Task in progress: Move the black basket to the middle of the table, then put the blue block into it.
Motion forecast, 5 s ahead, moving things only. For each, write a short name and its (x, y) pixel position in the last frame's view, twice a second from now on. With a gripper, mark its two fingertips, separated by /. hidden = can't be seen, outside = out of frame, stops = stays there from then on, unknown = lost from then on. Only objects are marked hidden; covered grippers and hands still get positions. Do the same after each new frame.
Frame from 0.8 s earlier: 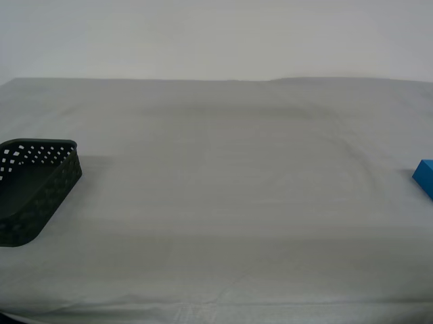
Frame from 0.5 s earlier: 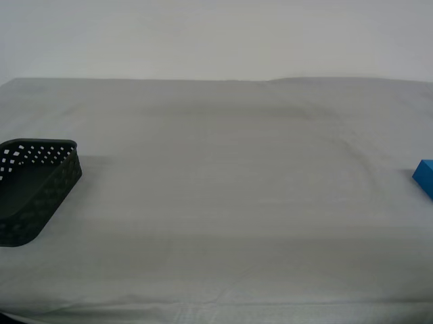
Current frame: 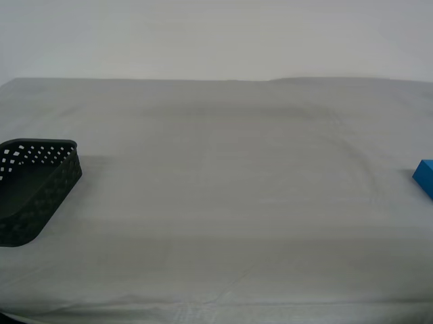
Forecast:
black perforated basket: (30, 190) (30, 190) (30, 190) (30, 190) (30, 190) (30, 190) (30, 190) (31, 180) (34, 164) (67, 147) (151, 127)
left gripper: outside outside outside outside (0, 122)/(1, 119) outside (0, 193)/(1, 190) (0, 184)/(1, 182) (0, 168)/(0, 166) (32, 149)/(33, 148) (119, 127)/(121, 126)

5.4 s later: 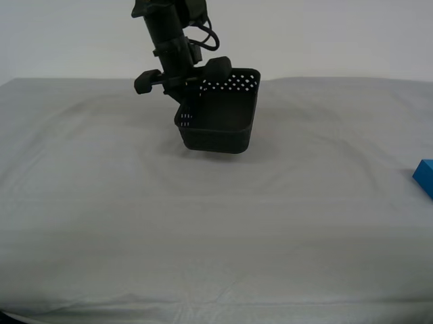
black perforated basket: (220, 111) (221, 116) (222, 132) stops
blue block: (428, 178) (428, 178) (428, 178) (428, 178) (428, 178) hidden (426, 180) (398, 111) (331, 42) (254, 72) (226, 75)
left gripper: (189, 109)/(193, 108) (190, 92)/(198, 91) (190, 50)/(209, 49) (187, 36)/(196, 36) (184, 26)/(187, 26) (182, 26)/(185, 25) (183, 27)/(186, 26) (184, 28)/(187, 27) (172, 27)/(175, 27) (168, 27)/(171, 26) (167, 27)/(169, 26)
right gripper: outside outside outside outside (427, 129)/(432, 132) (430, 177)/(432, 180) (427, 193)/(432, 193) (389, 122)/(410, 124) (319, 52)/(344, 57) (245, 82)/(267, 86) (217, 85)/(238, 89)

